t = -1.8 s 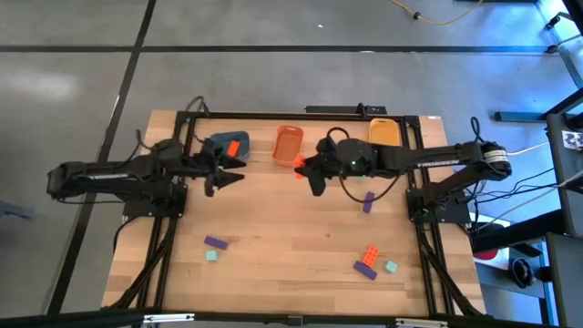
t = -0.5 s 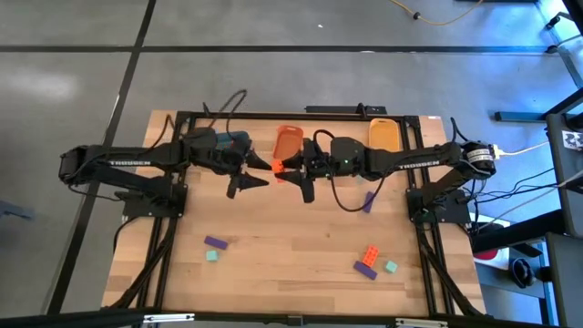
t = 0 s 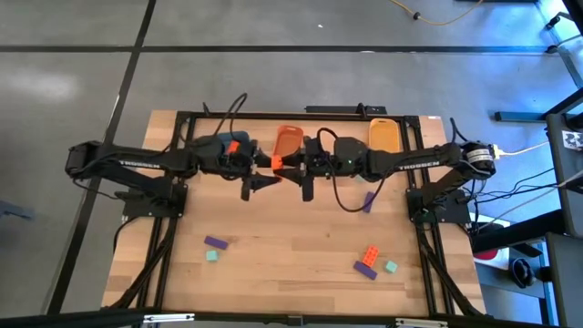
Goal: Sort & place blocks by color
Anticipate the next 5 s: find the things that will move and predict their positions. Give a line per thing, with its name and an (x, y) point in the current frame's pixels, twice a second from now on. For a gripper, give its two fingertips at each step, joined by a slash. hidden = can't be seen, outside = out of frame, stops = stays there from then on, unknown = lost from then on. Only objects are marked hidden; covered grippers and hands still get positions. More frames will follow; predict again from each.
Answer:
orange toy brick: (278, 167) (278, 166) (260, 159) (243, 152) (228, 147) (228, 150) (229, 141) (237, 117) (230, 128) (224, 140) (222, 145)
robot's left gripper: (282, 165)/(282, 179) (285, 165)/(285, 176) (283, 166)/(283, 173) (245, 145)/(245, 153) (240, 153)/(240, 161) (238, 152)/(238, 159) (240, 140)/(240, 147) (236, 124)/(240, 128) (224, 145)/(230, 147) (220, 149)/(226, 151) (218, 148)/(226, 151)
robot's right gripper: (273, 171)/(274, 163) (274, 171)/(274, 163) (277, 177)/(279, 163) (325, 175)/(328, 161) (339, 170)/(337, 154) (340, 174)/(337, 157) stops

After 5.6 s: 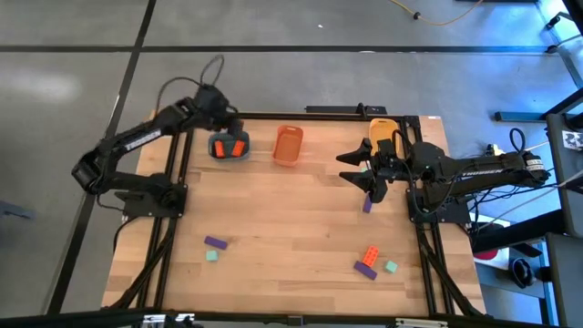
orange toy brick: (370, 256) (370, 256) (370, 256) (370, 256) (370, 256) (370, 256) (370, 256) (370, 256) (369, 255) (364, 246) (359, 237)
robot's left gripper: (232, 122)/(241, 125) (242, 142)/(241, 152) (242, 157)/(241, 169) (241, 156)/(239, 168) (240, 154)/(240, 166) (240, 152)/(239, 163) (236, 149)/(235, 161) (232, 147)/(231, 159) stops
robot's right gripper: (339, 174)/(336, 158) (339, 174)/(336, 158) (339, 174)/(336, 158) (339, 174)/(336, 158) (337, 185)/(336, 180) (370, 254)/(385, 256) (365, 252)/(382, 255) (364, 250)/(380, 253) (365, 251)/(381, 254) (369, 252)/(377, 253) (354, 230)/(361, 230)

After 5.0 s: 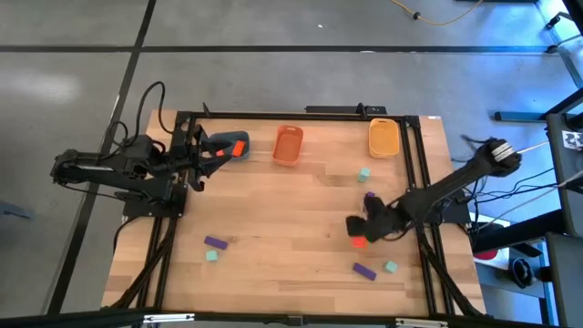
orange toy brick: (359, 237) (320, 195) (306, 172) (298, 171) (285, 175) (285, 174) (285, 173) (276, 169) (253, 160) (234, 152) (234, 152)
robot's left gripper: (232, 144)/(232, 155) (239, 150)/(239, 159) (254, 163)/(254, 172) (265, 164)/(266, 176) (284, 173)/(283, 187) (291, 172)/(290, 185) (291, 174)/(290, 181) (285, 176)/(284, 182) (247, 151)/(247, 158) (240, 152)/(240, 158) (240, 154)/(240, 160)
robot's right gripper: (354, 230)/(361, 230) (315, 183)/(316, 180) (306, 168)/(307, 161) (294, 170)/(295, 163) (286, 172)/(286, 166) (285, 171)/(286, 164) (285, 172)/(286, 165) (289, 177)/(289, 165) (324, 182)/(326, 169) (328, 174)/(326, 163) (328, 175)/(326, 162)

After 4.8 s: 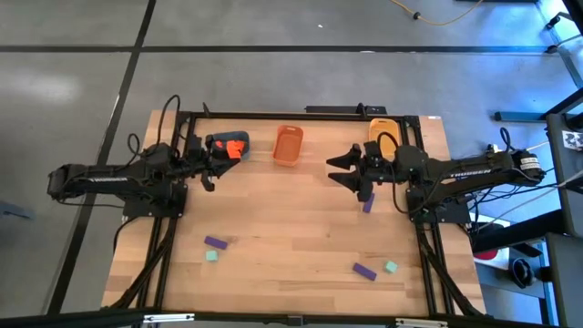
orange toy brick: (234, 151) (234, 152) (235, 149) (236, 140) (233, 135) (233, 137) (230, 141) (228, 140) stops
robot's left gripper: (240, 153)/(240, 159) (240, 154)/(240, 160) (240, 154)/(240, 160) (241, 146)/(243, 151) (228, 138)/(234, 141) (227, 144)/(233, 146) (225, 149)/(232, 151) (221, 138)/(232, 141) (219, 141)/(230, 144) (220, 141)/(231, 144) (218, 137)/(236, 141)

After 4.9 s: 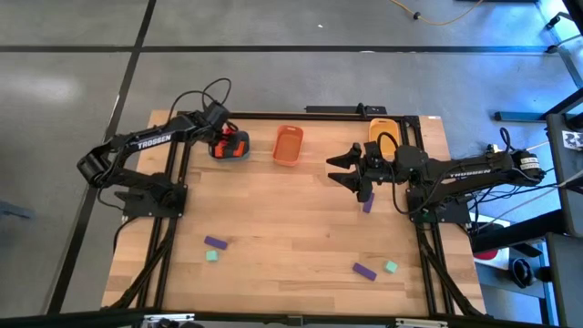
orange toy brick: (226, 136) (229, 135) (230, 148) stops
robot's left gripper: (217, 138)/(234, 142) (224, 139)/(242, 140) (220, 141)/(238, 141) (226, 136)/(243, 138) (248, 144)/(252, 157) (250, 161)/(250, 182) (249, 159)/(251, 179) stops
robot's right gripper: (328, 175)/(326, 161) (328, 175)/(326, 161) (327, 166)/(328, 155) (327, 164)/(328, 153) (327, 164)/(329, 152) (327, 170)/(327, 157) (326, 170)/(326, 160) (357, 203)/(371, 202) (361, 203)/(375, 206) (365, 203)/(375, 206) (371, 206)/(376, 205)

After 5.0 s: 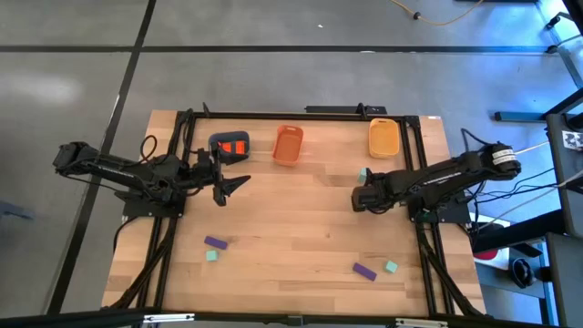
purple rectangular block: hidden (334, 212) (292, 181) (290, 181) (288, 181) (286, 180) (285, 179) (285, 178) (268, 169) (251, 168) (251, 168)
robot's left gripper: (248, 157)/(251, 176) (248, 157)/(251, 175) (256, 167)/(257, 183) (259, 167)/(259, 184) (284, 163)/(285, 182) (287, 165)/(286, 181) (287, 172)/(287, 179) (287, 172)/(287, 178) (270, 161)/(271, 167) (253, 163)/(253, 168) (253, 162)/(253, 168)
robot's right gripper: (371, 206)/(376, 205) (333, 216)/(336, 213) (291, 187)/(293, 181) (287, 182)/(289, 177) (286, 184)/(287, 178) (285, 187)/(286, 181) (285, 186)/(285, 180) (285, 187)/(285, 179) (302, 187)/(305, 173) (320, 189)/(323, 177) (319, 180)/(318, 168)

